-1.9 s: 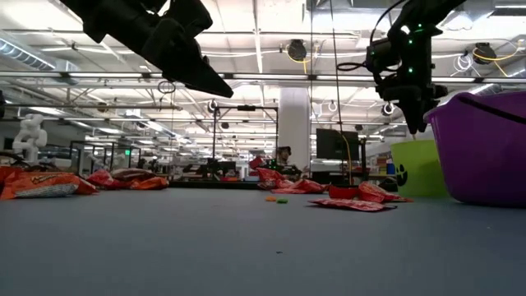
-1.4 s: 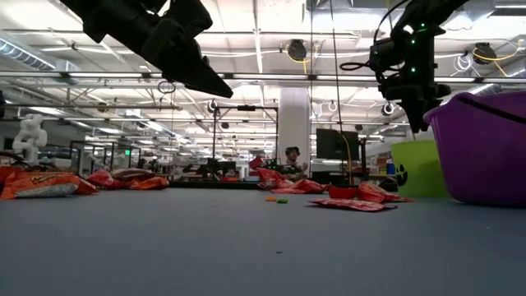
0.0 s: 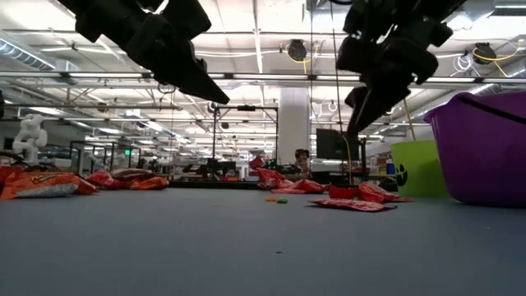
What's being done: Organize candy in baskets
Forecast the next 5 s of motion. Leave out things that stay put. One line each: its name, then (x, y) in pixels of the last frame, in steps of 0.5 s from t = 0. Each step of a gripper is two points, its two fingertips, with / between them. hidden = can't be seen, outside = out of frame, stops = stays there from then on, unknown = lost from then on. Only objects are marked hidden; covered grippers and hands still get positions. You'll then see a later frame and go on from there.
red candy packet: (344, 192) (345, 192) (349, 182) (382, 118) hidden hidden hidden hidden hidden hidden hidden
robot's right gripper: (356, 129)/(348, 136) (368, 198)/(357, 200) (360, 196)/(356, 197) (383, 123)/(381, 125) (512, 45)/(510, 51) outside outside outside (400, 38)/(397, 45) (370, 117)/(368, 116) (385, 188)/(376, 183)

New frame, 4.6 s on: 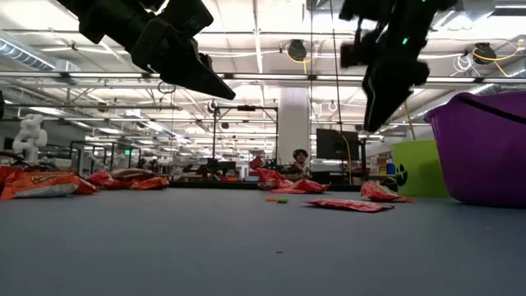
crumpled red candy packet: (382, 193) (382, 193) (381, 192) (367, 136) (435, 28) hidden hidden hidden hidden hidden hidden
robot's right gripper: (371, 133)/(367, 131) (388, 195)/(378, 192) (382, 197)/(379, 196) (374, 136)/(373, 137) (441, 36)/(440, 39) outside outside outside (405, 49)/(409, 61) (340, 140)/(346, 137) (331, 199)/(341, 189)

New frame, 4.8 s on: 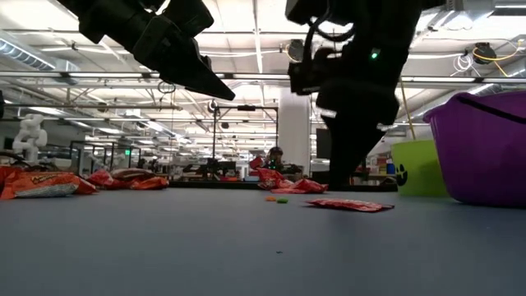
flat red candy packet: (350, 205) (350, 203) (350, 202) (351, 203) (351, 205) (352, 206) (348, 201) (355, 173) hidden hidden hidden
robot's right gripper: (334, 187)/(341, 177) (333, 202)/(343, 196) (338, 203)/(341, 202) (335, 202)/(335, 202) (339, 166)/(340, 167) (337, 209)/(344, 199) (335, 213)/(341, 208) (340, 203)/(341, 202) (414, 88)/(413, 93) outside outside

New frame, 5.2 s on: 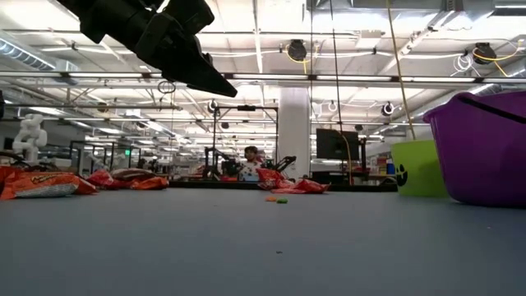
orange candy packet with white label: (41, 187) (41, 187) (41, 187) (41, 187) (41, 187) (53, 182) (124, 141) (217, 48) (235, 44) (248, 37) (297, 58)
robot's left gripper: (236, 93)/(231, 90) (236, 92)/(232, 89) (227, 105)/(224, 101) (84, 146)/(79, 141) (20, 172)/(16, 176) (29, 195)/(25, 199) (126, 154)/(125, 154) (223, 59)/(222, 58) (242, 56)/(241, 55) (244, 55)/(244, 53) (237, 76)/(232, 72)
robot's right gripper: outside outside outside/(421, 11) (376, 20)/(378, 18) (354, 50)/(357, 43) (336, 73)/(336, 66) (307, 73)/(306, 71) (268, 29)/(268, 42) (231, 25)/(236, 38) (234, 33)/(234, 34) (300, 42)/(300, 43)

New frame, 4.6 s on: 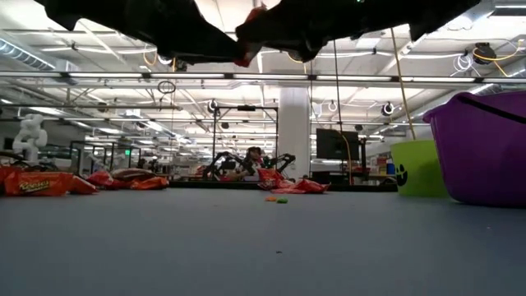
orange candy packet with white label: (251, 36) (309, 64) (367, 92) (413, 114) hidden hidden hidden hidden hidden hidden hidden
robot's left gripper: (245, 55)/(244, 51) (237, 76)/(232, 72) (237, 74)/(234, 69) (238, 74)/(234, 69) (239, 83)/(236, 79) (239, 84)/(237, 80) (238, 86)/(236, 82) (180, 120)/(180, 120) (94, 152)/(97, 156) (74, 174)/(64, 182) (77, 187)/(71, 196)
robot's right gripper: (239, 34)/(240, 37) (320, 46)/(321, 48) (393, 82)/(396, 82) (408, 124)/(411, 124) (410, 145)/(413, 145) (412, 145)/(415, 145) (402, 135)/(413, 134) (352, 74)/(362, 79) (315, 52)/(320, 62) (293, 60)/(296, 70) (280, 75)/(284, 83)

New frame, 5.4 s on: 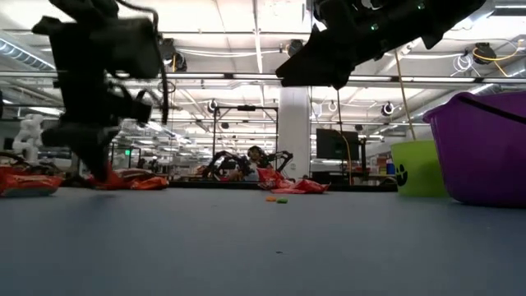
orange candy packet: (105, 176) (148, 128) (191, 80) (228, 43) (243, 48) (306, 47) (371, 64) (402, 101) (420, 132) hidden hidden
robot's left gripper: (103, 177)/(103, 178) (196, 95)/(195, 94) (218, 47)/(217, 46) (219, 42)/(218, 41) (211, 75)/(202, 67) (212, 103)/(207, 100) (221, 119)/(218, 118) (224, 118)/(221, 118) (224, 118)/(221, 118) (202, 103)/(200, 102) (92, 157)/(92, 157)
robot's right gripper: (277, 73)/(282, 82) (262, 41)/(261, 52) (233, 54)/(234, 57) (221, 57)/(222, 57) (234, 70)/(235, 70) (308, 60)/(309, 61) (379, 73)/(381, 74) (406, 109)/(409, 108) (429, 138)/(435, 135) (372, 94)/(382, 101) (343, 65)/(346, 77)

